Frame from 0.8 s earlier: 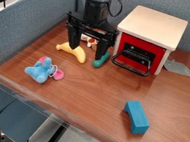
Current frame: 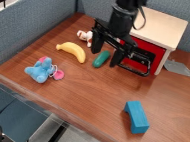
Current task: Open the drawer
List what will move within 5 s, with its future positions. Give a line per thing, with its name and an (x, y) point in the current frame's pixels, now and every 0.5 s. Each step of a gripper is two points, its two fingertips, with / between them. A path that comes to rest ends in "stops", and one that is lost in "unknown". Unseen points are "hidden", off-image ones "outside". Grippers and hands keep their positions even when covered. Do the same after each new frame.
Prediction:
red drawer with black handle: (140, 53) (140, 53) (140, 53) (140, 53) (140, 53) (140, 53) (139, 54) (139, 54) (136, 59) (134, 62) (132, 66)
black robot gripper: (95, 53)/(112, 66) (103, 56)/(116, 70) (111, 58)/(120, 75) (124, 56)/(129, 71) (134, 61)/(137, 77) (135, 67)/(137, 83) (133, 71)/(135, 83) (132, 76)/(133, 83) (127, 85)/(128, 92) (122, 91)/(123, 99) (119, 98)/(120, 105)

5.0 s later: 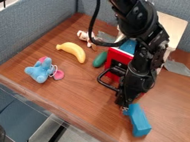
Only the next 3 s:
red drawer with black handle: (132, 66) (132, 66) (131, 68) (129, 70) stops
black robot gripper: (119, 98)/(120, 105) (118, 99)/(118, 106) (115, 101)/(115, 109) (111, 102)/(112, 117) (107, 89)/(113, 106) (102, 71)/(114, 90) (100, 60)/(115, 81)

